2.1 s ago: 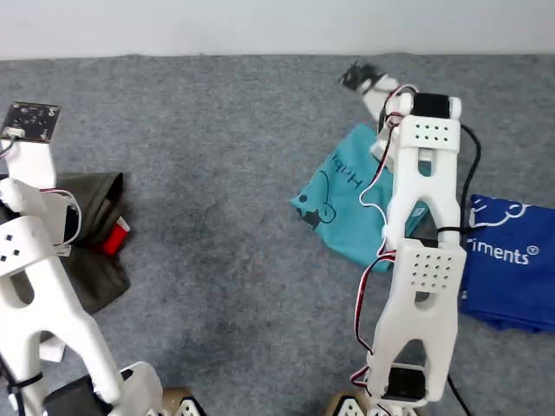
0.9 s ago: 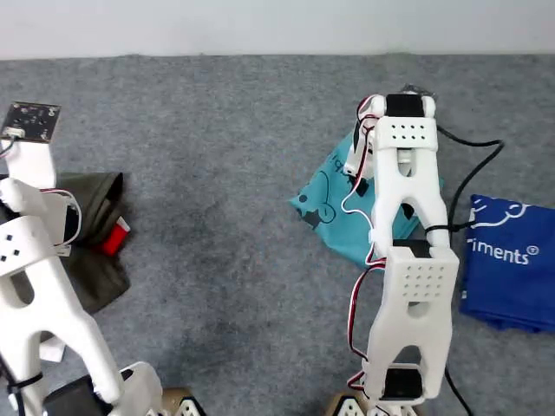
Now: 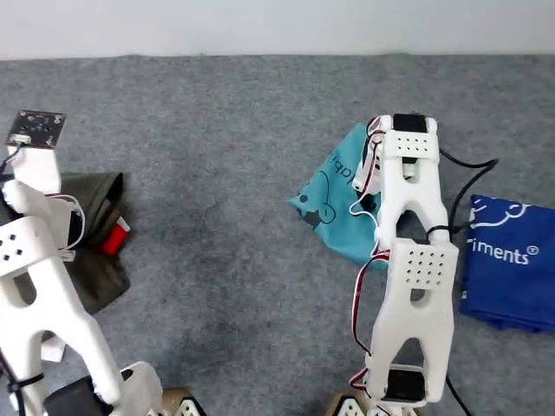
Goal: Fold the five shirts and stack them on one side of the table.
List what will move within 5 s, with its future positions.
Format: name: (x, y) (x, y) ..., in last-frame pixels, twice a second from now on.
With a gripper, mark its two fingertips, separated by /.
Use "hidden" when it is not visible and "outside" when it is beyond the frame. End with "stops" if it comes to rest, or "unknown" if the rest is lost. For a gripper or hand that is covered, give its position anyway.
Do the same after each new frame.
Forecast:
teal shirt: (369, 196) (369, 196) (424, 225) (501, 244) (523, 245) (523, 248) (526, 251) (527, 253) (526, 256) (524, 260) (524, 262)
right gripper: (369, 211)/(406, 225) (375, 211)/(399, 218) (437, 219)/(456, 224) (513, 243)/(532, 248) outside outside outside (510, 251)/(539, 255) (510, 253)/(539, 256) (508, 253)/(536, 256) (495, 252)/(523, 253)

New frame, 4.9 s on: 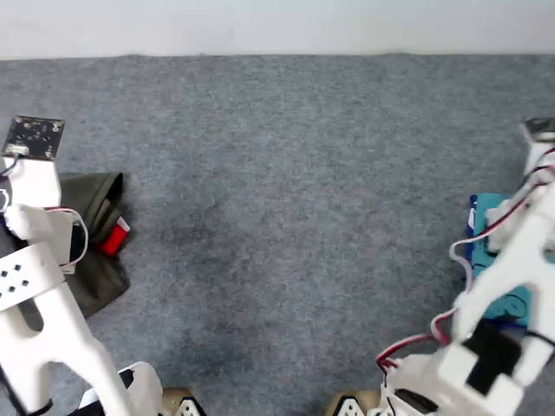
dark olive shirt: (42, 250) (42, 250) (42, 250) (40, 248) (39, 246) (55, 243) (141, 250) (174, 253) stops
left gripper: (48, 236)/(63, 237) (59, 253)/(83, 263) (69, 270)/(102, 288) (79, 257)/(100, 269) (88, 244)/(98, 250) (155, 222)/(163, 227) (288, 231)/(294, 238) (296, 220)/(316, 247) (214, 240)/(233, 264) (119, 290)/(140, 312) (94, 311)/(118, 335)
right gripper: (501, 247)/(529, 249) (473, 270)/(499, 269) (444, 293)/(468, 289) stops

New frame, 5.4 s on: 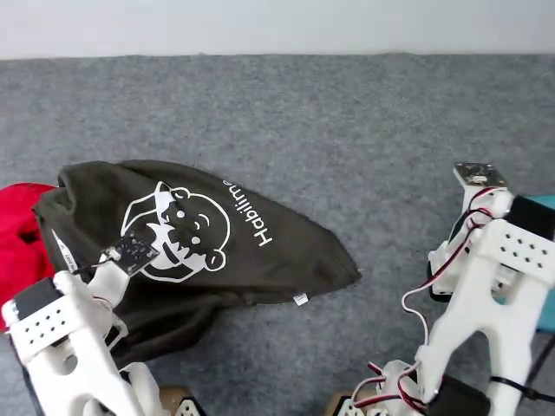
dark olive shirt: (178, 253) (178, 253) (178, 253) (176, 252) (171, 249) (168, 248) (168, 248) (169, 242) (178, 219) (224, 173) (254, 171)
left gripper: (88, 319)/(114, 346) (90, 323)/(111, 348) (101, 333)/(113, 347) (92, 328)/(98, 335) (64, 311)/(70, 317) (50, 304)/(57, 309) (56, 299)/(63, 304) (62, 278)/(69, 282) (56, 226)/(65, 229) (19, 138)/(30, 137) outside
right gripper: (444, 293)/(468, 289) (444, 293)/(468, 289) (444, 293)/(468, 289) (427, 289)/(452, 284) (374, 285)/(397, 275) (315, 300)/(335, 279) (295, 304)/(307, 288) (303, 278)/(310, 271) (345, 214)/(353, 209) (433, 125)/(443, 122) (498, 115)/(509, 114)

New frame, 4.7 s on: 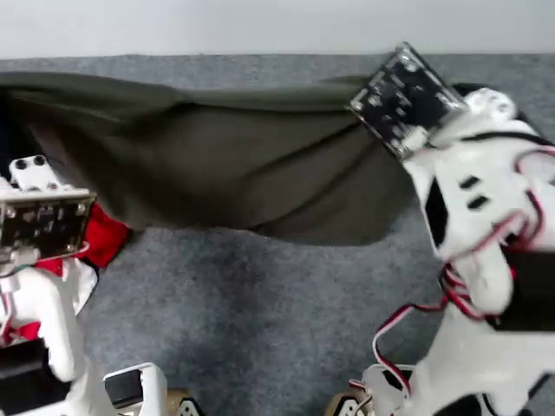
dark olive shirt: (243, 154) (262, 183) (272, 234) (285, 241) (286, 215) (286, 179) (283, 214) (283, 230) (283, 240) (286, 244) (286, 244)
left gripper: (4, 102)/(16, 101) outside outside (91, 113)/(101, 117) (133, 74)/(142, 78) (143, 21)/(152, 25) (163, 101)/(170, 107) (174, 169)/(181, 176) (178, 246)/(184, 253) (174, 275)/(181, 283) (181, 282)/(189, 305)
right gripper: (468, 89)/(479, 88) (519, 132)/(530, 131) (537, 170)/(545, 169) (465, 149)/(475, 146) (444, 97)/(452, 94) (432, 68)/(440, 64) (422, 135)/(429, 129) (415, 190)/(421, 184) (415, 230)/(422, 224) (426, 233)/(433, 227) (428, 235)/(441, 225)

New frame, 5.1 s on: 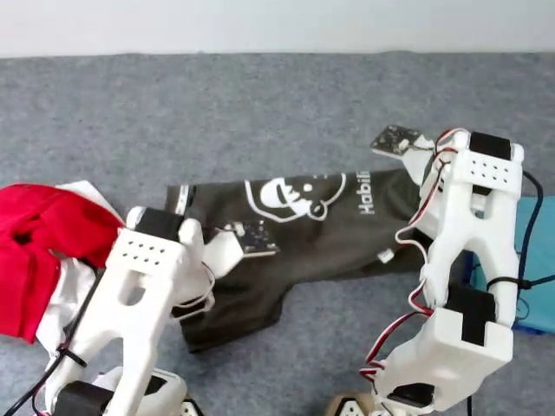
left gripper: (184, 282)/(193, 310) (174, 246)/(192, 271) (161, 214)/(187, 233) (164, 212)/(184, 229) (159, 215)/(173, 226) (170, 213)/(186, 225) (169, 211)/(183, 223) (137, 203)/(156, 216) (72, 201)/(92, 208) (11, 223)/(30, 226) (4, 242)/(17, 242)
right gripper: (428, 236)/(442, 224) (427, 214)/(450, 196) (385, 196)/(410, 178) (388, 193)/(410, 178) (404, 183)/(420, 172) (404, 183)/(421, 171) (409, 180)/(424, 169) (399, 192)/(417, 179) (379, 190)/(398, 177) (320, 232)/(338, 216) (257, 310)/(269, 287)

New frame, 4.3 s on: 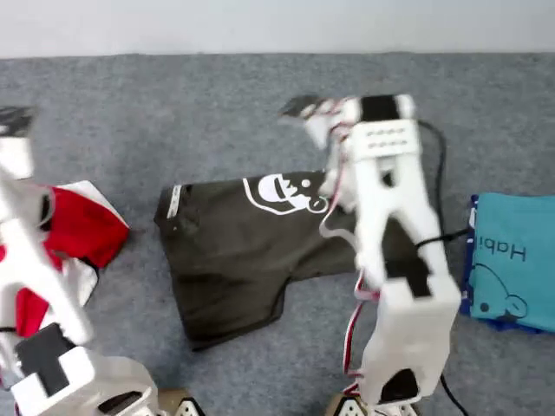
dark olive shirt: (285, 238) (285, 238) (285, 238) (286, 238) (289, 233) (296, 225) stops
left gripper: (13, 217)/(35, 221) (6, 235)/(21, 237) (0, 253)/(9, 251) (0, 253)/(9, 251) (0, 253)/(9, 251) (0, 253)/(10, 251) (0, 253)/(10, 251) (0, 253)/(10, 251) (0, 254)/(12, 252) (0, 252)/(8, 251) (0, 251)/(5, 250)
right gripper: (342, 206)/(361, 192) (278, 284)/(292, 263) (218, 355)/(227, 330) (207, 340)/(210, 332) (214, 310)/(217, 302) (219, 261)/(223, 253) (230, 229)/(238, 218) (232, 231)/(242, 216) (245, 233)/(255, 218) (309, 214)/(324, 200) (378, 202)/(402, 192)

